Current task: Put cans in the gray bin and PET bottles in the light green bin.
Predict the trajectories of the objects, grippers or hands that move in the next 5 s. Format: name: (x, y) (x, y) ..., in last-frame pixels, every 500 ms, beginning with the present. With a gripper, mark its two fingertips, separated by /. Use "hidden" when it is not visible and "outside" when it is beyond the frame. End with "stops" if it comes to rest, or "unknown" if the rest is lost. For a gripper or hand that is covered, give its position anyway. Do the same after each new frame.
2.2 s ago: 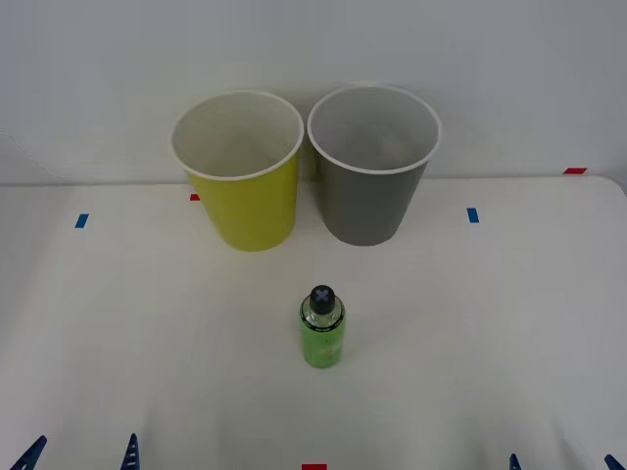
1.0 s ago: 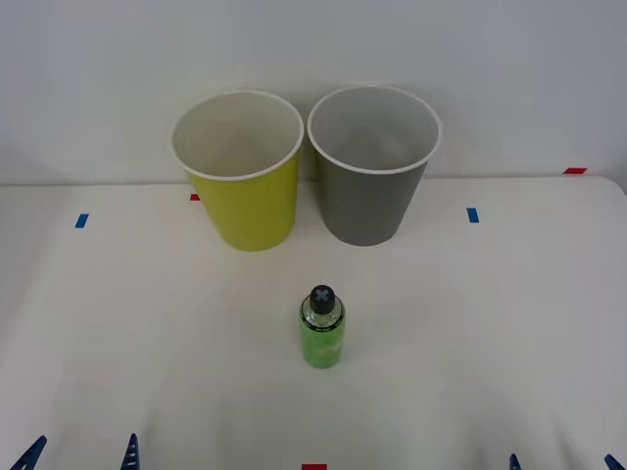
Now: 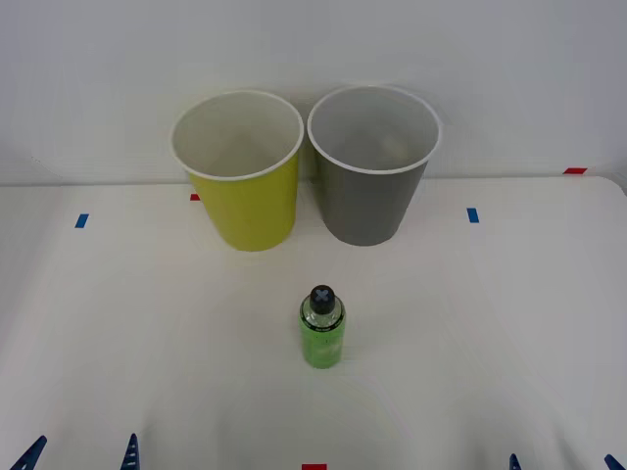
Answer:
robot's left gripper: (131, 439)/(48, 440) (131, 439)/(48, 440) (131, 439)/(48, 440) (131, 439)/(48, 440) (133, 440)/(51, 441) (157, 424)/(79, 414) (227, 420)/(164, 382) (265, 412)/(207, 369) (293, 385)/(239, 342) (327, 371)/(273, 328) (344, 353)/(292, 308)

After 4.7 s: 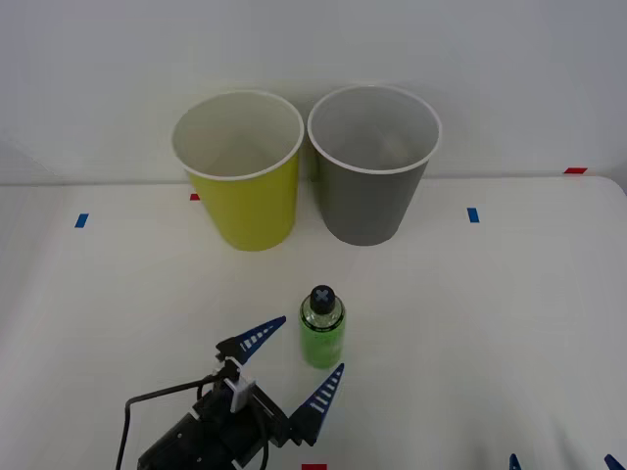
green PET bottle with black cap: (322, 328) (322, 328) (322, 328) (323, 327) (318, 312) (312, 294) (300, 279) (249, 247) (198, 178) (190, 119) (208, 71)
robot's left gripper: (339, 367)/(285, 322) (353, 345)/(301, 301) (368, 335)/(316, 291) (360, 319)/(328, 293) (347, 306)/(337, 298) (343, 285)/(332, 277) (322, 266)/(311, 258) (265, 235)/(253, 228) (219, 152)/(204, 146) (212, 98)/(196, 92) (228, 39)/(213, 35)

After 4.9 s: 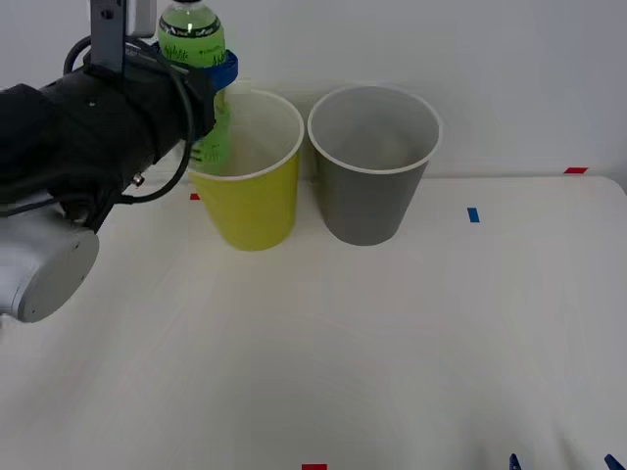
green PET bottle with black cap: (198, 79) (236, 49) (240, 41) (241, 35) (236, 85) (230, 149) (232, 172) (234, 180) stops
robot's left gripper: (221, 52)/(205, 47) (256, 27)/(242, 23) (251, 21)/(237, 17) (259, 10)/(245, 7) (260, 8)/(236, 2) (289, 16)/(219, 3) (239, 20)/outside (210, 96)/(124, 74) (238, 184)/(162, 172) (238, 196)/(164, 185) (243, 275)/(177, 259)

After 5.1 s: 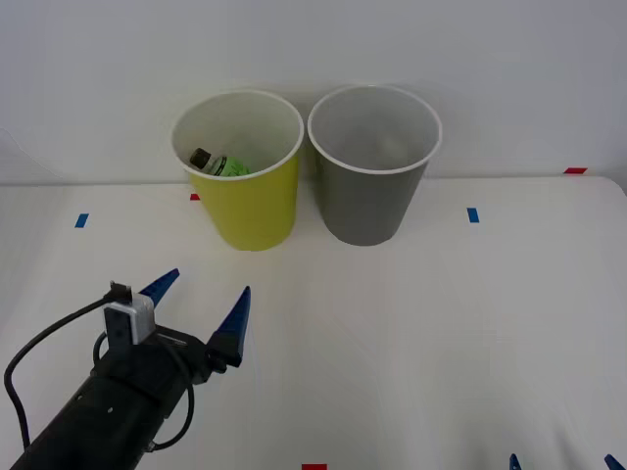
robot's left gripper: (245, 292)/(180, 275) (235, 325)/(171, 303) (232, 360)/(169, 336) (211, 398)/(143, 379) (181, 422)/(110, 412) (150, 451)/(74, 449) (131, 452)/(46, 454) (128, 456)/(40, 459) stops

